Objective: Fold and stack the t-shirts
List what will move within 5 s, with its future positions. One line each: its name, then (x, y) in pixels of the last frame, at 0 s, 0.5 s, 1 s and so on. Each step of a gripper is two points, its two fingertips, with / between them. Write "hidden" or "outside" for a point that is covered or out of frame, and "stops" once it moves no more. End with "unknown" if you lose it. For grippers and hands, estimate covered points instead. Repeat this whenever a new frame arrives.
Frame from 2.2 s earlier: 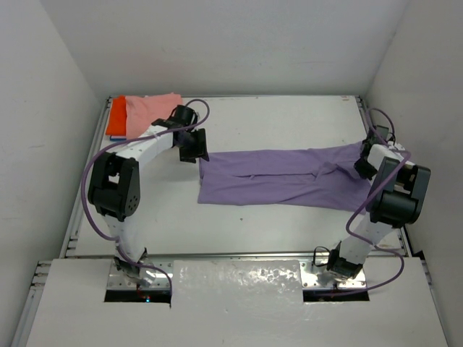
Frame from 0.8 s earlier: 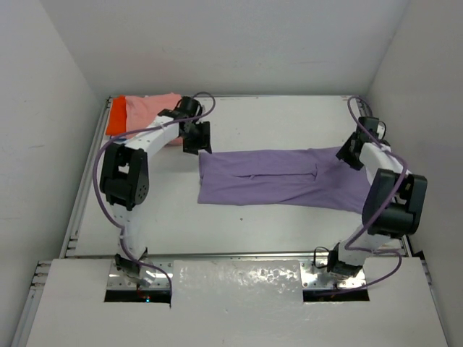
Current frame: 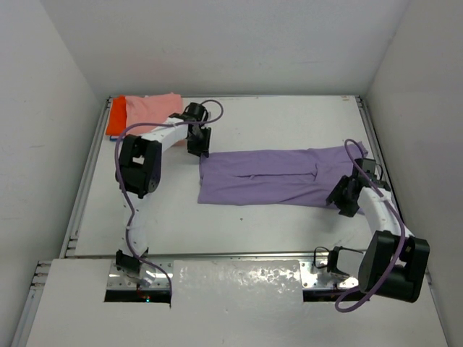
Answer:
purple t-shirt: (287, 178) (285, 181) (281, 184) (272, 182) (261, 170) (254, 164) (253, 165) (253, 165) (254, 165) (276, 165) (285, 166)
robot's left gripper: (202, 156)/(208, 156) (199, 167)/(200, 167) (192, 177)/(194, 177) (189, 182)/(191, 182) (190, 193)/(192, 193) (190, 192)/(203, 188) (188, 180)/(200, 178) (209, 192)/(217, 192) (210, 207)/(218, 206) (237, 223)/(245, 223) (268, 218)/(278, 218)
robot's right gripper: (328, 204)/(339, 212) (337, 199)/(346, 208) (333, 181)/(341, 190) (321, 166)/(329, 174) (294, 127)/(303, 133) (285, 127)/(297, 134) (290, 145)/(304, 152) (287, 157)/(297, 163) (291, 156)/(291, 156) (308, 152)/(309, 152) (320, 149)/(327, 155)

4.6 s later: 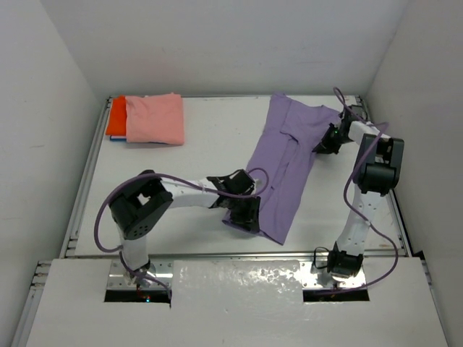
robot's left gripper: (250, 230)/(258, 231) (265, 192)/(275, 192) (215, 202)/(227, 202) (214, 210)/(225, 210) (240, 196)/(249, 198) (248, 215)/(257, 217) (256, 220)/(263, 221) (265, 223)/(266, 223) (254, 228)/(260, 228) (237, 191)/(250, 192) (212, 216)/(225, 217)
robot's right gripper: (315, 151)/(316, 152) (314, 161)/(322, 167) (297, 205)/(306, 211) (288, 225)/(298, 230) (287, 226)/(297, 232) (292, 227)/(302, 232) (293, 228)/(303, 234) (293, 228)/(303, 234) (291, 227)/(302, 234) (288, 228)/(298, 234) (280, 234)/(290, 240)

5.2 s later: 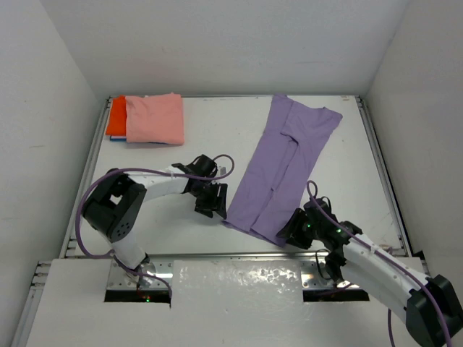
purple t-shirt: (284, 168) (284, 168) (287, 170) (290, 173) (291, 173) (291, 173) (291, 173) (290, 172) (292, 163) (294, 154) (293, 150)
robot's left gripper: (214, 217)/(226, 217) (223, 218)/(228, 218) (231, 223)/(233, 223) (241, 231)/(249, 231) (240, 231)/(251, 231) (240, 238)/(249, 237) (243, 237)/(245, 237) (242, 232)/(244, 232) (254, 185)/(255, 184) (256, 161)/(257, 160) (264, 152)/(265, 151)
robot's right gripper: (278, 236)/(287, 242) (284, 242)/(286, 243) (297, 245)/(297, 245) (311, 246)/(311, 246) (312, 247)/(313, 248) (311, 246)/(312, 246) (311, 245)/(312, 245) (311, 243)/(312, 244) (320, 212)/(320, 212) (325, 189)/(325, 190) (308, 167)/(309, 167)

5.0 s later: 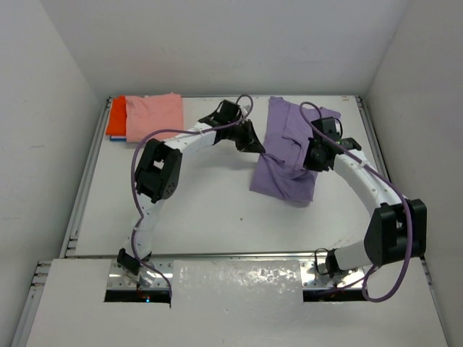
purple t-shirt: (293, 150) (294, 148) (294, 145) (293, 143) (293, 143) (293, 143) (293, 144) (284, 155) (273, 169) stops
robot's left gripper: (264, 152)/(265, 151) (272, 139)/(273, 138) (267, 135)/(268, 134) (260, 131)/(266, 124) (245, 148)/(257, 141) (243, 162)/(256, 158) (252, 171)/(254, 171) (244, 188)/(245, 188) (230, 215)/(239, 214) (247, 160)/(249, 160) (251, 168)/(252, 168)
robot's right gripper: (308, 167)/(309, 167) (319, 162)/(319, 162) (323, 152)/(324, 152) (324, 149)/(325, 150) (315, 154)/(328, 159) (299, 178)/(315, 185) (294, 181)/(308, 188) (296, 192)/(302, 195) (298, 212)/(310, 217) (309, 185)/(310, 185) (300, 180)/(300, 180)

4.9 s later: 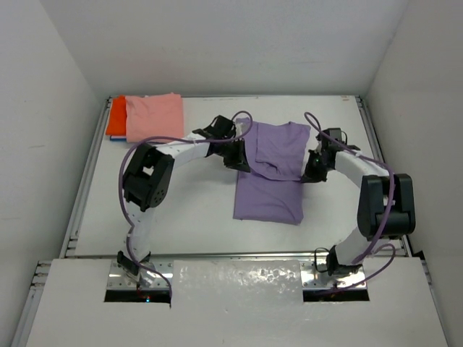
robot's left gripper: (249, 171)/(250, 171) (251, 167)/(253, 167) (249, 163)/(251, 163) (250, 170)/(251, 170) (250, 173)/(251, 173) (249, 168)/(250, 168) (243, 162)/(245, 162) (240, 164)/(243, 163) (222, 187)/(229, 187) (228, 207)/(237, 207) (239, 212)/(240, 212)
robot's right gripper: (302, 181)/(302, 181) (297, 174)/(298, 174) (298, 172)/(298, 172) (298, 181)/(298, 181) (297, 178)/(297, 178) (296, 176)/(297, 177) (295, 170)/(303, 173) (299, 171)/(307, 174) (299, 175)/(307, 178) (297, 176)/(301, 178) (298, 175)/(299, 175)

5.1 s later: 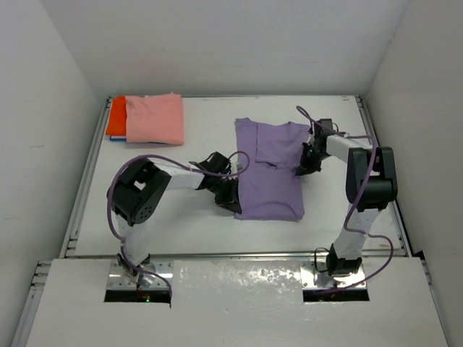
robot's left gripper: (239, 212)/(240, 212) (238, 209)/(243, 209) (236, 206)/(242, 206) (234, 211)/(237, 211) (234, 211)/(235, 211) (232, 211)/(237, 211) (225, 209)/(238, 210) (232, 211)/(239, 210) (234, 213)/(235, 213) (226, 218)/(236, 216) (231, 223)/(241, 222)
robot's right gripper: (298, 174)/(299, 174) (297, 171)/(306, 174) (299, 197)/(306, 199) (296, 213)/(302, 215) (301, 213)/(301, 214) (299, 211)/(308, 214) (293, 213)/(306, 219) (288, 213)/(299, 219) (294, 217)/(294, 217) (291, 220)/(301, 224) (289, 222)/(298, 226)

